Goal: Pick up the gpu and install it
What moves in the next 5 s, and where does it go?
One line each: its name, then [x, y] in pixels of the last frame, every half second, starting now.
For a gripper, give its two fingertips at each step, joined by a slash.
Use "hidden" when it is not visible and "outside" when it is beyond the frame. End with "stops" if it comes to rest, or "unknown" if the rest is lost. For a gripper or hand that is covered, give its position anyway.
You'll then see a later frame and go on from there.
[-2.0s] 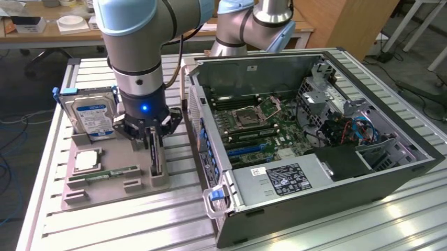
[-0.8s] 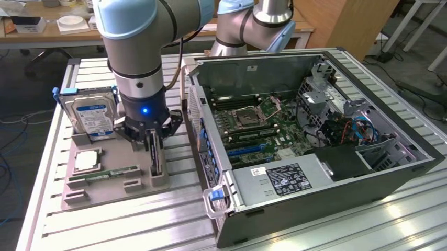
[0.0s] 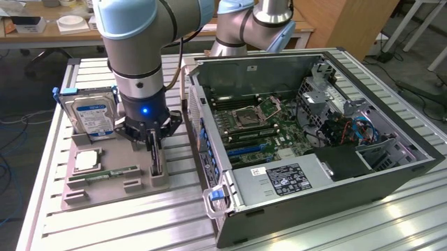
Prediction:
black graphics card: [155, 152] [155, 152] [155, 152] [155, 152] [155, 151] [155, 150] [155, 147] [154, 145] [153, 143] [153, 140] [152, 137]
gripper: [159, 147]/[150, 149] [159, 147]/[150, 149] [158, 148]/[151, 149] [158, 148]/[151, 149] [158, 147]/[151, 149] [158, 145]/[151, 146] [158, 143]/[150, 144] [157, 141]/[150, 142] [157, 139]/[149, 140] [157, 137]/[149, 138] [156, 134]/[148, 135]

